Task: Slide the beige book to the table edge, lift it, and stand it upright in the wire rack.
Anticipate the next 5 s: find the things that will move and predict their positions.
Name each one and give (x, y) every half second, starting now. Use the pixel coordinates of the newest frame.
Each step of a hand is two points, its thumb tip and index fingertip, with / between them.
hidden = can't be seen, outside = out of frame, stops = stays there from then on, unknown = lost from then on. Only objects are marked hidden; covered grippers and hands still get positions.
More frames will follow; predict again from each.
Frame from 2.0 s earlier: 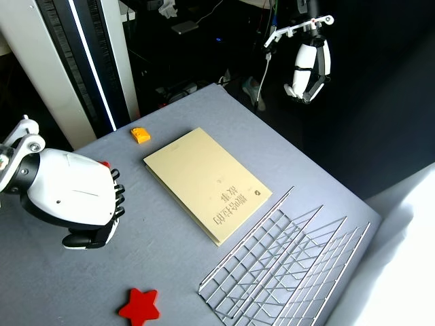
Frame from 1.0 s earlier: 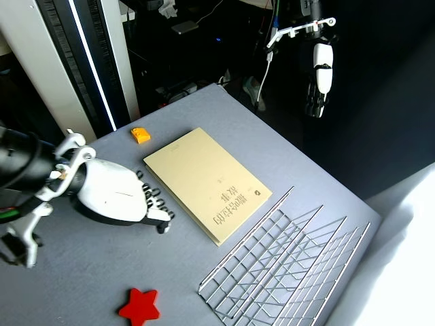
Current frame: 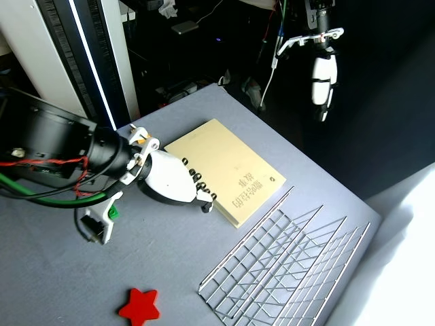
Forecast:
beige book: (224, 171) (236, 163) (248, 154) (251, 151) (260, 145) (264, 141) (265, 141) (266, 140) (267, 139) stops
left robot hand: (171, 165)/(196, 181) (186, 157)/(211, 173) (204, 147)/(228, 163) (209, 143)/(233, 159) (218, 135)/(242, 149) (222, 129)/(245, 142) (221, 134)/(243, 148) (223, 136)/(246, 149) (229, 134)/(252, 147) stops
right robot hand: (318, 103)/(322, 120) (350, 97)/(329, 120) (343, 104)/(331, 121) (341, 98)/(343, 129) (344, 97)/(367, 125) (323, 103)/(355, 124) (320, 106)/(344, 124) (318, 110)/(336, 127) (312, 115)/(329, 131) (312, 118)/(328, 133) (315, 120)/(331, 134)

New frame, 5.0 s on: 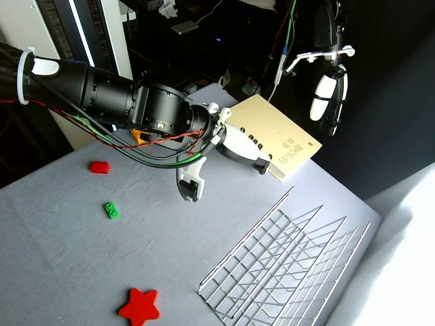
left robot hand: (231, 135)/(253, 149) (233, 130)/(256, 143) (193, 170)/(223, 186) (169, 171)/(214, 197) (147, 189)/(205, 222) (126, 204)/(197, 244) (122, 195)/(192, 230) (109, 198)/(179, 233) (130, 170)/(186, 199) (117, 173)/(181, 200) (81, 216)/(150, 241)
right robot hand: (315, 120)/(331, 134) (305, 128)/(324, 143) (299, 134)/(321, 142) (295, 134)/(319, 143) (297, 132)/(320, 142) (303, 131)/(322, 146) (304, 130)/(322, 147) (306, 129)/(324, 146) (319, 130)/(330, 143) (310, 128)/(326, 141) (297, 130)/(321, 143)

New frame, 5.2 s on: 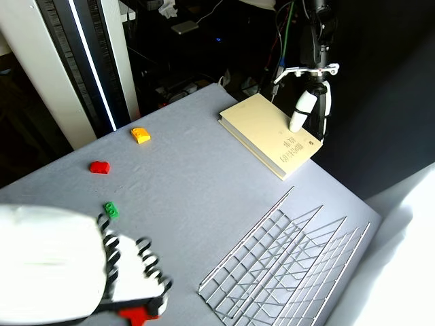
beige book: (271, 136) (269, 136) (269, 136) (269, 135) (282, 135) (301, 135) (320, 136) (357, 127) (389, 108) (387, 99) (372, 96)
left robot hand: (71, 229)/(141, 254) (65, 234)/(139, 258) (66, 224)/(139, 247) (66, 220)/(136, 243) (65, 219)/(135, 242) (65, 219)/(135, 242) (65, 219)/(135, 242) (66, 218)/(136, 241) (79, 205)/(144, 229) (87, 214)/(147, 250) (90, 235)/(147, 286)
right robot hand: (293, 130)/(319, 143) (292, 130)/(319, 145) (292, 130)/(319, 146) (293, 130)/(312, 141) (305, 126)/(324, 137) (321, 121)/(344, 133) (338, 117)/(365, 129) (368, 99)/(392, 109) (399, 64)/(420, 84) (395, 57)/(418, 82) (376, 64)/(403, 90)

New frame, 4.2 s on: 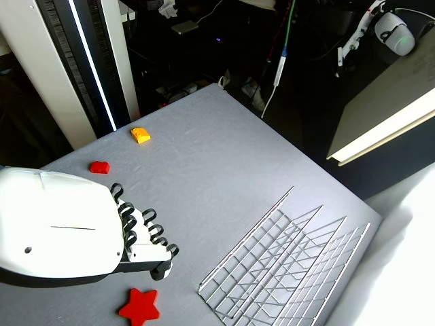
beige book: (398, 102) (382, 98) (367, 95) (353, 97) (343, 122) (333, 147) (321, 169) (310, 191) (306, 210) (306, 216) (300, 220)
left robot hand: (84, 200)/(148, 225) (88, 220)/(147, 261) (92, 241)/(147, 297) (96, 257)/(146, 325) (102, 261)/(143, 325) (108, 264)/(141, 325) (111, 264)/(144, 325) (111, 261)/(150, 325) (115, 257)/(156, 325) (119, 254)/(164, 325) (117, 255)/(164, 325)
right robot hand: (408, 52)/(428, 76) (389, 59)/(413, 84) (370, 66)/(398, 92) (353, 76)/(384, 102) (344, 96)/(376, 120) (335, 116)/(368, 137) (325, 133)/(357, 155) (313, 153)/(347, 176) (307, 173)/(340, 191) (306, 177)/(335, 193) (300, 180)/(330, 198)

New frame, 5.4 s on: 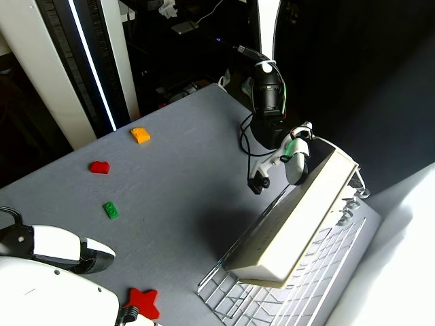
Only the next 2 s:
beige book: (295, 223) (292, 215) (288, 207) stops
left robot hand: (115, 255)/(163, 325) (116, 252)/(163, 325) (116, 249)/(163, 325) (113, 219)/(168, 293) (110, 189)/(172, 259)
right robot hand: (295, 183)/(326, 202) (335, 132)/(379, 178) (376, 81)/(432, 153) (359, 68)/(410, 125) (342, 54)/(387, 97)

